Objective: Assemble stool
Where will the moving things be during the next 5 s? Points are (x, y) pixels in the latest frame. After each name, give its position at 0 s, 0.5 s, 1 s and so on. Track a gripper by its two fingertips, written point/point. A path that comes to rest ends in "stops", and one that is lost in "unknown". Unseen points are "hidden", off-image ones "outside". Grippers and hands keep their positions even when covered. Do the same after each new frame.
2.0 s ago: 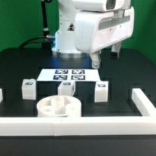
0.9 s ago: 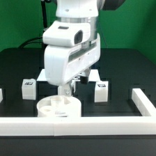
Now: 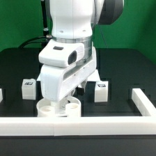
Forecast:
white round stool seat: (59, 109) (63, 108) (76, 108) (91, 108) (106, 108) (117, 108) stops
gripper: (66, 107)/(78, 96) (71, 102)/(74, 100) (72, 101)/(73, 101) (83, 102)/(84, 101) (107, 102)/(107, 101) (121, 102)/(122, 101) (123, 102)/(124, 101) (121, 105)/(127, 95) (117, 90)/(125, 80) (98, 85)/(108, 76) (85, 90)/(107, 85)

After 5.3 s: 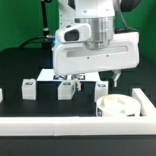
white stool leg: (101, 91) (101, 91) (101, 91) (101, 91) (101, 91) (101, 91) (102, 87) (104, 80) (108, 77) (110, 74) (123, 72)
gripper: (83, 91)/(108, 87) (86, 90)/(112, 89) (87, 88)/(112, 88) (90, 86)/(115, 86) (89, 90)/(113, 90) (93, 93)/(110, 93) (95, 93)/(108, 93) (96, 72)/(109, 72) (100, 82)/(114, 81) (102, 73)/(117, 71) (113, 68)/(128, 67)

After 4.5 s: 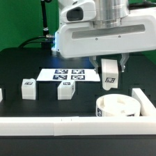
white stool leg: (110, 74) (123, 72) (130, 76) (136, 80) (136, 82) (135, 85) (133, 88) (131, 89) stops
gripper: (102, 73)/(117, 71) (113, 68)/(128, 67) (117, 67)/(133, 65) (128, 74)/(143, 72) (128, 78)/(143, 76) (127, 81)/(141, 79) (126, 83)/(141, 81) (122, 84)/(144, 81) (117, 79)/(147, 76) (118, 69)/(148, 65) (113, 71)/(143, 68)

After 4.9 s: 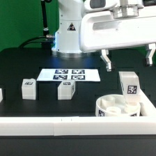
white stool leg: (131, 89) (131, 89) (131, 89) (131, 89) (131, 89) (131, 89) (131, 89) (131, 90) (132, 90) (134, 89) (136, 90)
gripper: (115, 70)/(144, 67) (117, 70)/(145, 65) (119, 75)/(145, 68) (122, 79)/(137, 68) (126, 81)/(125, 70) (132, 82)/(123, 71) (135, 84)/(126, 72) (131, 82)/(126, 76) (128, 81)/(130, 75) (127, 80)/(138, 76) (128, 78)/(144, 78)

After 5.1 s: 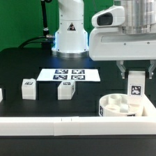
white stool leg: (136, 90) (138, 90) (140, 90) (141, 91) stops
gripper: (129, 78)/(145, 78) (134, 77)/(147, 79) (139, 77)/(148, 81) (144, 77)/(148, 83) (139, 74)/(155, 80) (133, 76)/outside (132, 79)/outside (138, 83)/(152, 74) (144, 85)/(143, 76) (146, 88)/(138, 78) (141, 87)/(138, 82)

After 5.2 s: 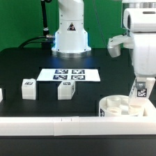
white stool leg: (141, 92) (140, 93) (138, 93) (136, 94) (135, 94) (134, 94) (133, 94) stops
gripper: (141, 87)/(138, 82) (134, 87)/(142, 83) (131, 87)/(145, 84) (128, 86)/(144, 86) (131, 85)/(143, 88) (136, 85)/(140, 89) (139, 84)/(140, 90) (139, 71)/(151, 77) (132, 73)/outside (128, 74)/outside (130, 78)/(154, 71)

